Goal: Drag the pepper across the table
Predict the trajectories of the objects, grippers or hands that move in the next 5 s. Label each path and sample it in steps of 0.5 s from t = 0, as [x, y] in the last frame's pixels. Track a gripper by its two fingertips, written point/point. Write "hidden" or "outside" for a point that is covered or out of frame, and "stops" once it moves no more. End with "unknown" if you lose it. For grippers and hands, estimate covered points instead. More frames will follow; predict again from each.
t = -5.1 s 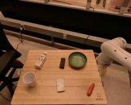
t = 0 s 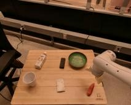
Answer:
robot's right gripper: [98, 82]/[86, 71] [97, 83]/[85, 72] [97, 84]/[85, 73] [97, 84]/[85, 74] [97, 85]/[85, 75] [96, 86]/[85, 75] [96, 86]/[85, 76] [96, 87]/[84, 76] stops

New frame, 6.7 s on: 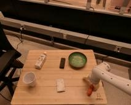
red pepper: [91, 90] [90, 89] [88, 89] [88, 89] [89, 89] [89, 90] [90, 90] [90, 90] [89, 90] [88, 89] [87, 88]
robot's right gripper: [95, 89]/[84, 79] [93, 89]/[86, 82] [92, 87]/[87, 83] [96, 91]/[85, 81] [94, 90]/[83, 79] [94, 90]/[83, 79] [94, 90]/[83, 79] [94, 90]/[83, 79] [93, 92]/[83, 82] [90, 89]/[86, 85] [88, 86]/[88, 85]

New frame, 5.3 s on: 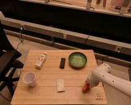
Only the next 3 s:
red pepper: [86, 87] [86, 87] [86, 86] [85, 85] [85, 84] [85, 83] [85, 82]
robot's right gripper: [88, 86]/[87, 85] [88, 85]/[87, 84] [87, 84]/[87, 83] [87, 83]/[87, 82] [87, 82]/[86, 81] [87, 81]/[86, 80] [87, 80]/[86, 79]

